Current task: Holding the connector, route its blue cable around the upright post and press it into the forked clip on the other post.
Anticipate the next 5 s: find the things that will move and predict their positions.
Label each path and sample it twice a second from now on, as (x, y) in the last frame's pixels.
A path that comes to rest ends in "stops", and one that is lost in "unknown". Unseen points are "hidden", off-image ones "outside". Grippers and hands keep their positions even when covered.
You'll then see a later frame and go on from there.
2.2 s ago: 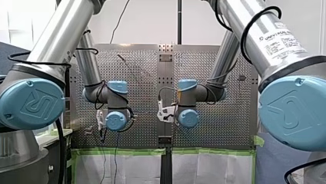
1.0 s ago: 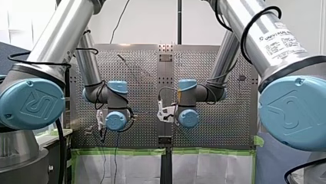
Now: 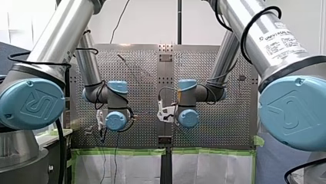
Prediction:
robot's left gripper: (128, 112) (128, 112) (128, 112) (128, 112) (128, 112) (128, 112) (128, 112) (130, 117) (130, 117) (130, 117) (125, 119)
robot's right gripper: (175, 108) (175, 108) (175, 108) (175, 108) (175, 108) (175, 108) (175, 108) (171, 118) (171, 119) (171, 119) (172, 116)

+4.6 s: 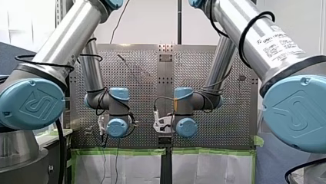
blue cable with connector: (119, 143) (116, 142) (115, 134) (114, 126) (111, 116) (108, 111) (108, 110) (110, 110) (111, 112) (112, 114) (112, 115)
robot's left gripper: (129, 117) (126, 118) (125, 104) (122, 87) (115, 66) (105, 45) (104, 37) (106, 53) (108, 54) (109, 58) (112, 66)
robot's right gripper: (171, 119) (172, 112) (169, 86) (167, 63) (167, 45) (164, 50) (163, 48) (163, 51) (165, 51) (165, 53) (165, 59)

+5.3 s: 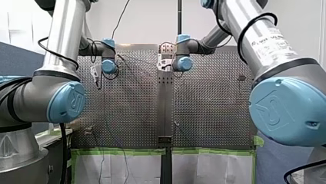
blue cable with connector: (113, 117) (118, 118) (123, 119) (128, 118) (130, 116) (132, 115) (134, 114) (137, 114) stops
robot's right gripper: (167, 67) (170, 79) (172, 93) (179, 101) (187, 108) (197, 115) (203, 122) (209, 138) (210, 149) (210, 162) (210, 161)

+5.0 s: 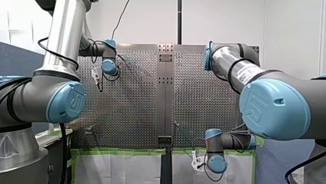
robot's left gripper: (114, 72) (113, 73) (112, 73) (113, 73) (115, 75) (111, 78) (103, 78) (102, 60) (104, 37) (109, 26) (117, 39)
robot's right gripper: (210, 161) (209, 147) (211, 137) (214, 139) stops

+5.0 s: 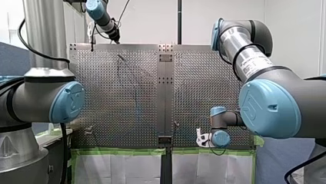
robot's left gripper: (117, 39) (118, 41) (113, 43) (108, 44) (108, 44) (114, 46) (123, 51) (132, 68) (135, 71) (130, 71) (128, 68)

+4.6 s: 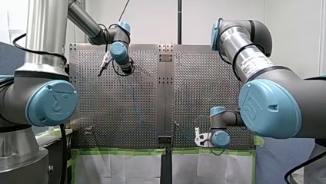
robot's left gripper: (129, 70) (128, 67) (125, 64) (125, 61) (127, 67) (127, 66) (131, 68) (138, 80) (138, 86) (140, 80) (132, 73)

